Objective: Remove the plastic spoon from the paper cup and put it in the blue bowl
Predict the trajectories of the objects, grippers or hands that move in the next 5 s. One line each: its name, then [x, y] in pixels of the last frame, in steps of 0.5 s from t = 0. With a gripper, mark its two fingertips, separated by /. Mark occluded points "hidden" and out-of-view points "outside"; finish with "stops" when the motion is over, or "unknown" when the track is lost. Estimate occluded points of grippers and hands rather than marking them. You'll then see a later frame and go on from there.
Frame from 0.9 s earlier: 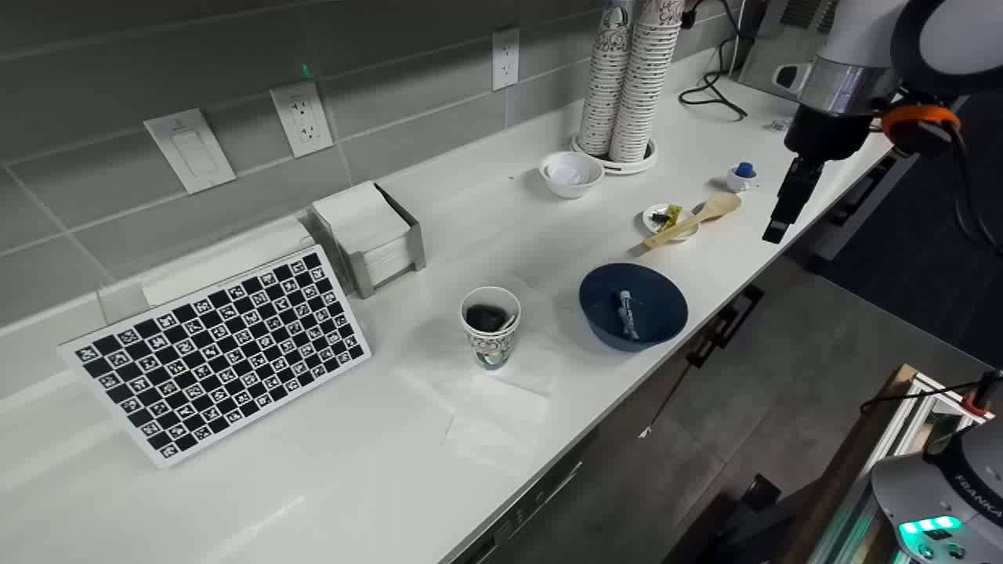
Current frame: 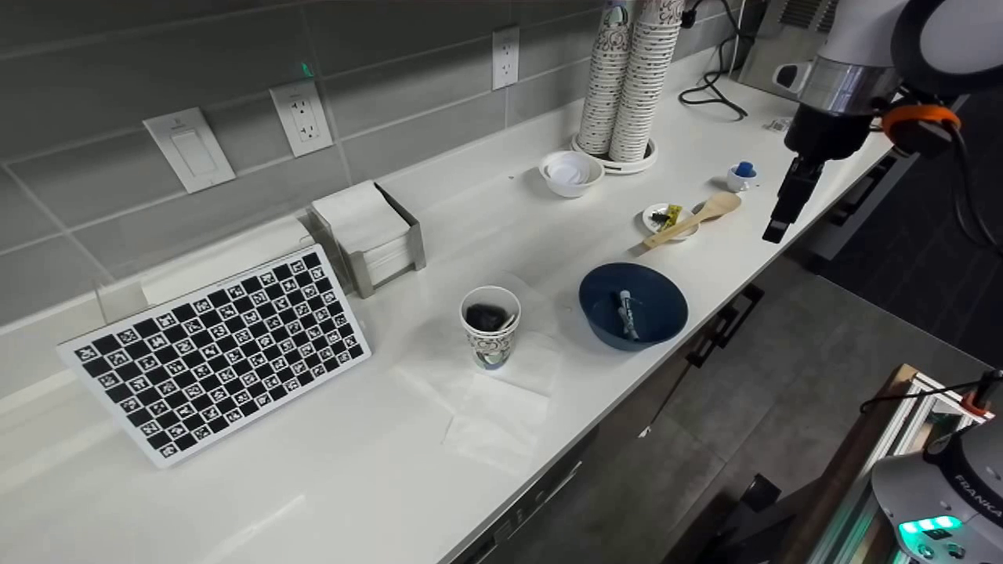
gripper: [783, 211]/[771, 238] [758, 239]/[745, 269] [677, 303]/[662, 350] [644, 303]/[620, 347] [596, 348]/[572, 391] [516, 306]/[488, 350] [527, 288]/[502, 335] [532, 290]/[507, 337] [532, 296]/[506, 336] [517, 306]/[493, 339] [514, 312]/[499, 332]

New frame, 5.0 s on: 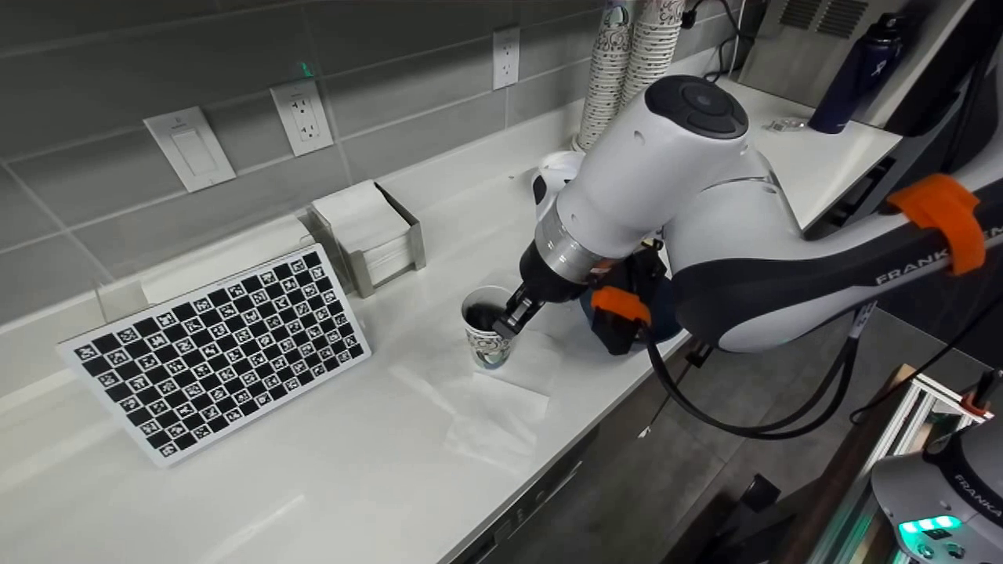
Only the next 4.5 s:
white plastic spoon: [501, 334] [499, 328] [505, 304] [514, 270] [529, 240] [587, 259] [609, 256] [619, 265] [630, 287] [640, 309]
patterned paper cup: [491, 327] [489, 323] [491, 314] [493, 303] stops
white paper napkin: [497, 421] [507, 413] [523, 396] [542, 374] stops
white paper napkin: [486, 349] [485, 346] [484, 339] [483, 329] stops
gripper: [514, 312]/[499, 332] [506, 311]/[502, 316] [513, 286]/[509, 291] [538, 243]/[534, 247] [548, 211]/[544, 213] [611, 239]/[607, 241] [628, 242]/[625, 241] [643, 225]/[641, 224] [658, 249]/[658, 249] [659, 262]/[659, 264]

